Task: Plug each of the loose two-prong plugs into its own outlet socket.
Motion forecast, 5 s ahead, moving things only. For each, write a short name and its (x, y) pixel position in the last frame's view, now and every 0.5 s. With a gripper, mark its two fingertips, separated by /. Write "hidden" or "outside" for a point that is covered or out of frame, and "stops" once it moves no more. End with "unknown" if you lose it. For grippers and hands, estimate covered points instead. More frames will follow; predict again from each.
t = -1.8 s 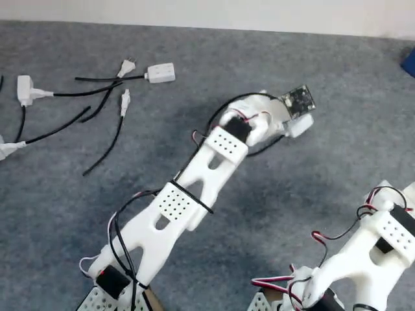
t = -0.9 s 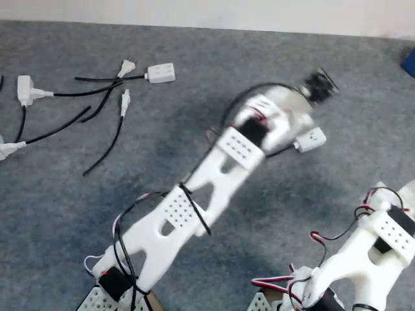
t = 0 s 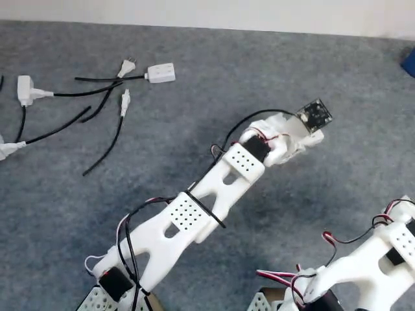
white outlet socket with black cord: (290, 147) hidden hidden (167, 203) (175, 238) (171, 245) (170, 244) hidden (172, 245) (174, 254) (175, 259)
left gripper: (283, 145)/(287, 153) (253, 132)/(257, 139) (194, 135)/(199, 141) (162, 200)/(165, 207) (163, 236)/(165, 244) (153, 238)/(156, 249) (142, 232)/(149, 246) (151, 243)/(155, 257) (155, 245)/(157, 254) (156, 239)/(161, 252) (144, 223)/(153, 239)
right gripper: (405, 214)/(410, 220) (375, 196)/(381, 201) (308, 193)/(316, 195) (286, 201)/(294, 201) (281, 203)/(289, 202) (281, 203)/(289, 202) (281, 203)/(289, 202) (281, 203)/(289, 202) (281, 204)/(289, 203) (281, 204)/(289, 203) (282, 208)/(289, 207)

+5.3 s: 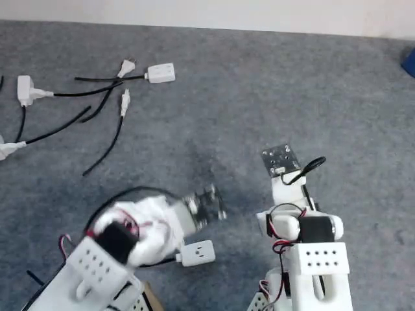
white outlet socket with black cord: (175, 259) hidden hidden hidden (178, 224) hidden hidden hidden hidden (174, 198) (171, 187)
left gripper: (146, 233)/(154, 252) (152, 241)/(157, 260) (158, 249)/(160, 267) (163, 246)/(165, 262) (168, 229)/(171, 239) (170, 225)/(173, 233) (170, 229)/(173, 237) (170, 228)/(172, 236) (167, 214)/(170, 221) (161, 193)/(165, 203) (134, 165)/(144, 177)
right gripper: (282, 214)/(290, 212) (295, 210)/(303, 209) (308, 205)/(315, 206) (314, 202)/(322, 204) (312, 201)/(320, 203) (311, 201)/(319, 202) (311, 201)/(319, 202) (310, 201)/(317, 203) (306, 204)/(314, 205) (302, 206)/(310, 206) (299, 206)/(307, 206)

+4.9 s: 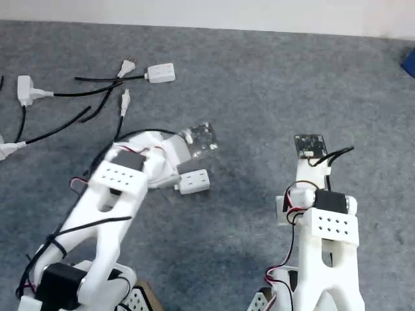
white two-prong plug with black cord: (118, 128) (118, 128) (118, 128) (118, 128) (118, 128) (118, 128) (118, 128) (118, 128) (106, 127) hidden hidden
left gripper: (154, 177)/(161, 191) (57, 120)/(78, 122) (60, 96)/(82, 97) (91, 94)/(114, 93) (97, 100)/(120, 95) (95, 113)/(118, 109) (109, 121)/(129, 119) (117, 118)/(127, 118) (119, 104)/(126, 105) (171, 134)/(175, 138) (236, 176)/(237, 182)
right gripper: (299, 206)/(307, 206) (299, 206)/(307, 206) (298, 207)/(306, 207) (295, 207)/(303, 207) (292, 208)/(300, 207) (292, 208)/(300, 207) (292, 208)/(300, 207) (292, 208)/(300, 207) (292, 208)/(300, 207) (327, 213)/(333, 215) (369, 219)/(375, 224)

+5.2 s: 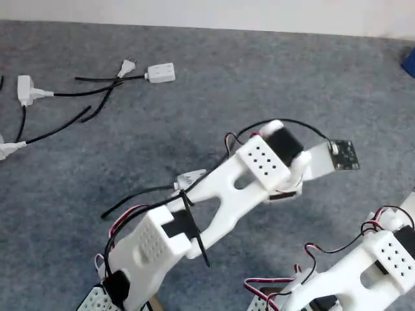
white two-prong plug with black cord: hidden hidden hidden (215, 218) (215, 218) (215, 217) (212, 209) (214, 204) (214, 204) (214, 204) (210, 205)
left gripper: (261, 192)/(261, 200) (203, 182)/(209, 188) (145, 172)/(158, 175) (87, 162)/(106, 163) (81, 165)/(100, 166) (76, 168)/(96, 170) stops
right gripper: (386, 222)/(392, 227) (332, 213)/(341, 219) (278, 205)/(290, 211) (224, 196)/(239, 202) (234, 210)/(238, 204) (241, 220)/(237, 205) (238, 211)/(236, 203) (239, 205)/(238, 197) (240, 205)/(238, 197) (240, 205)/(239, 197) (232, 208)/(231, 200)

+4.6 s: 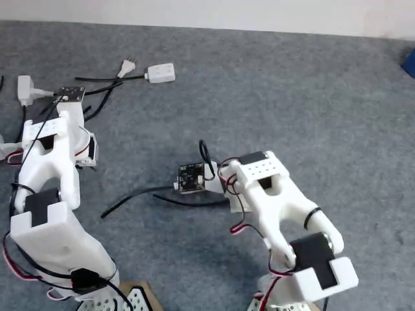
white outlet socket with black cord: (171, 187) (171, 187) (172, 174) (174, 155) stops
white two-prong plug with black cord: (214, 204) (209, 205) (206, 206) hidden hidden (206, 132) (185, 156) (179, 168) (187, 164) (198, 153) (209, 143)
left gripper: (76, 168)/(96, 170) (75, 168)/(96, 170) (64, 154)/(85, 155) (60, 137)/(85, 141) (94, 146)/(126, 163) (127, 155)/(167, 184) (142, 164)/(183, 200) (150, 164)/(192, 206) (142, 161)/(189, 199) (126, 160)/(181, 188) (111, 160)/(174, 178)
right gripper: (240, 205)/(239, 197) (230, 208)/(229, 201) (214, 194)/(216, 187) (202, 168)/(208, 162) (208, 162)/(215, 160) (215, 157)/(222, 157) (197, 177)/(204, 175) (192, 187)/(199, 184) (196, 182)/(203, 180) (199, 173)/(207, 170) (203, 164)/(210, 161)

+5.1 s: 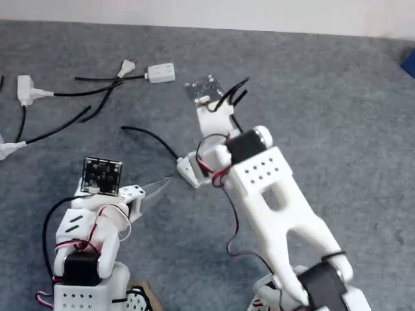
white two-prong plug with black cord: (211, 141) hidden hidden hidden hidden (223, 134) (241, 118) (227, 123) (217, 130) (210, 137) (223, 122)
left gripper: (108, 159)/(172, 176) (105, 159)/(169, 175) (91, 161)/(156, 170) (72, 163)/(137, 163) (75, 163)/(139, 164) (74, 163)/(135, 161) (69, 162)/(124, 151) (117, 146)/(170, 172) (130, 143)/(176, 157) (135, 145)/(181, 160) (140, 147)/(185, 164)
right gripper: (204, 163)/(211, 159) (201, 168)/(206, 162) (201, 171)/(203, 164) (200, 166)/(206, 163) (200, 158)/(206, 159) (205, 147)/(212, 151) (219, 132)/(226, 136) (207, 139)/(214, 142) (202, 149)/(210, 150) (197, 155)/(205, 155) (205, 141)/(213, 143)

